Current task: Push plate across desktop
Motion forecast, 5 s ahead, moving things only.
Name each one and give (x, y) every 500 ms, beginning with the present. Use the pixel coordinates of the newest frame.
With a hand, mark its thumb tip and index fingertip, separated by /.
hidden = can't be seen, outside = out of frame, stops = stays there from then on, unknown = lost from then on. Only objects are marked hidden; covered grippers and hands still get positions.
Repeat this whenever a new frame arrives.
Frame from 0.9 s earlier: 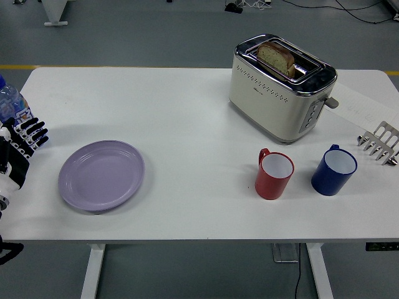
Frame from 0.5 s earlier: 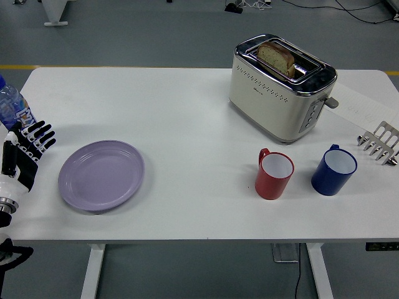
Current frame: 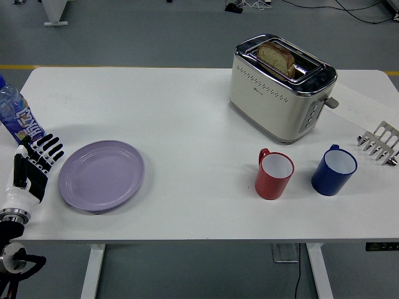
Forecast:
purple plate: (101, 176) (101, 176) (105, 177) (110, 179) (119, 180) (132, 181) (145, 182) (159, 184) (174, 190) (186, 194) (193, 200)
black and white robot hand: (28, 137)/(52, 135) (35, 140)/(59, 138) (42, 141)/(65, 138) (50, 142)/(72, 140) (60, 143)/(83, 141) (76, 141)/(98, 140) (91, 138)/(112, 138) (107, 138)/(129, 139) (125, 140)/(147, 143) (138, 139)/(160, 142) (149, 146)/(170, 149)

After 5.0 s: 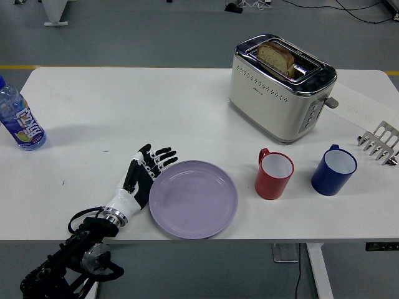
black and white robot hand: (149, 146)/(170, 149) (150, 145)/(172, 148) (128, 132)/(151, 135) (86, 121)/(109, 123) (27, 116)/(51, 119) (7, 122)/(32, 123) (4, 121)/(29, 121) (4, 121)/(29, 120) (6, 120)/(32, 120) stops

